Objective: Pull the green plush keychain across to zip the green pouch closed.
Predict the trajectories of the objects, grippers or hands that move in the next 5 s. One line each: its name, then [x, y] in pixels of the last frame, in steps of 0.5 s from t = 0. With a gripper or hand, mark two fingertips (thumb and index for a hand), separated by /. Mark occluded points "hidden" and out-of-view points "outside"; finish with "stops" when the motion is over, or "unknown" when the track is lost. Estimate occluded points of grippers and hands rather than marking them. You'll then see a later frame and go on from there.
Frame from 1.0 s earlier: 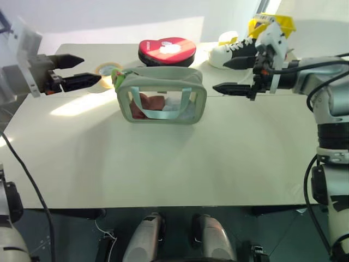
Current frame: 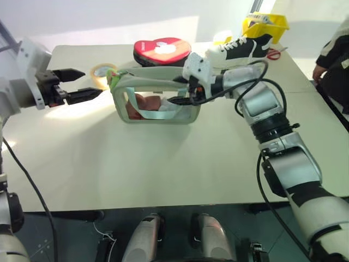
green plush keychain: [112, 79] [107, 79] [111, 78] [129, 77] [143, 75] [145, 74] [145, 76] [146, 77] [147, 78] [168, 52] [219, 74]
green pouch with clear window: [156, 96] [152, 99] [150, 101] [151, 101] [152, 102] [154, 102] [154, 102] [153, 103] [154, 104] [157, 102] [159, 103]
left gripper: [86, 74]/[103, 91] [91, 78]/[110, 86] [103, 80]/[119, 85] [124, 82]/[133, 86] [136, 81]/[143, 90] [110, 92]/[121, 103] [113, 97]/[120, 104] [116, 103]/[119, 106] [118, 105]/[120, 108] [120, 105]/[122, 106] [123, 106]/[125, 108]
right gripper: [172, 80]/[167, 100] [168, 89]/[164, 100] [166, 93]/[163, 100] [167, 92]/[163, 99] [167, 91]/[164, 98] [168, 91]/[165, 97] [164, 72]/[157, 83] [159, 53]/[149, 69] [158, 66]/[148, 80] [174, 46]/[174, 49] [221, 71]/[220, 74]
human hand: [320, 80]/[316, 83] [331, 93]/[327, 97] [339, 100]/[335, 104] [332, 96]/[327, 99] [324, 91]/[319, 93] [347, 104]/[344, 108] [339, 99]/[335, 102] [330, 93]/[327, 97] [342, 100]/[339, 104] outside [345, 98]/[342, 101]

